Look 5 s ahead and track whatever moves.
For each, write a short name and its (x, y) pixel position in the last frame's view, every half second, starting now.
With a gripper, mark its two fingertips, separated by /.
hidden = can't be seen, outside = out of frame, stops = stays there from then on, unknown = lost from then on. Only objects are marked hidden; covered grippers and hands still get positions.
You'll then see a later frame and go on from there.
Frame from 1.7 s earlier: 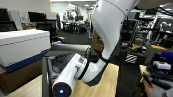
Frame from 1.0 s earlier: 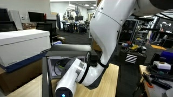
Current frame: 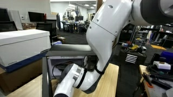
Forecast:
gripper: (67, 70)/(77, 71) (66, 68)/(76, 69) (69, 68)/(78, 68) (70, 69)/(79, 68) (70, 71)/(79, 69) (69, 71)/(78, 69) (71, 70)/(74, 69) (73, 69)/(73, 69) (73, 69)/(73, 69) (74, 69)/(74, 69) (76, 70)/(76, 70)

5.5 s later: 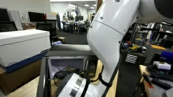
green snack bag: hidden hidden hidden hidden hidden hidden (95, 83) (97, 87) (99, 86) (100, 82) (100, 79)
gripper: (80, 73)/(80, 73) (84, 76)/(84, 76) (87, 79)/(87, 79) (87, 80)/(87, 80) (85, 79)/(85, 79) (87, 79)/(88, 79) (91, 79)/(91, 79) (95, 84)/(95, 84) (97, 80)/(98, 80) (98, 77)/(99, 77) (98, 73)/(98, 73)

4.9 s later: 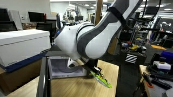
green snack bag: (101, 79) (96, 76) (91, 71) (87, 64) (83, 58) (81, 53) (82, 49) (82, 46) (82, 47) (81, 49) (81, 51)
gripper: (98, 74)/(98, 74) (92, 70)/(92, 70) (85, 62)/(85, 62) (79, 55)/(79, 55) (76, 49)/(76, 49) (74, 43)/(74, 43) (77, 38)/(77, 38) (78, 37)/(78, 37) (79, 37)/(79, 37) (78, 36)/(79, 37) (75, 35)/(80, 40)

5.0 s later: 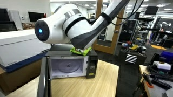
gripper: (75, 35)/(80, 40) (66, 45)/(75, 53) (62, 52)/(71, 59) (53, 54)/(65, 61) (41, 58)/(56, 65) (32, 62)/(50, 69) (20, 76)/(44, 81) outside outside (20, 92)/(44, 96) (30, 81)/(50, 87)

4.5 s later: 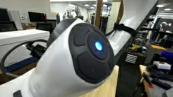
black microwave door: hidden hidden hidden (60, 79) (65, 77) (67, 75) (67, 75) (67, 74) (67, 74) (67, 72) (67, 71)
gripper: (21, 91)/(45, 95) (31, 80)/(50, 86) (37, 75)/(54, 81) (52, 63)/(65, 70) (63, 54)/(73, 61) (62, 44)/(73, 53) (63, 49)/(75, 58) (73, 61)/(85, 67) (75, 63)/(86, 68) (73, 60)/(83, 65) (70, 57)/(80, 62)

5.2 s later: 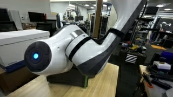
gripper: (66, 61)/(78, 66) (64, 66)/(76, 71) (70, 62)/(80, 67) (72, 58)/(81, 63) (73, 56)/(82, 62) (73, 55)/(81, 61) (73, 55)/(80, 61) (73, 54)/(80, 61) (69, 55)/(76, 62) (66, 56)/(75, 64) (69, 59)/(76, 66)

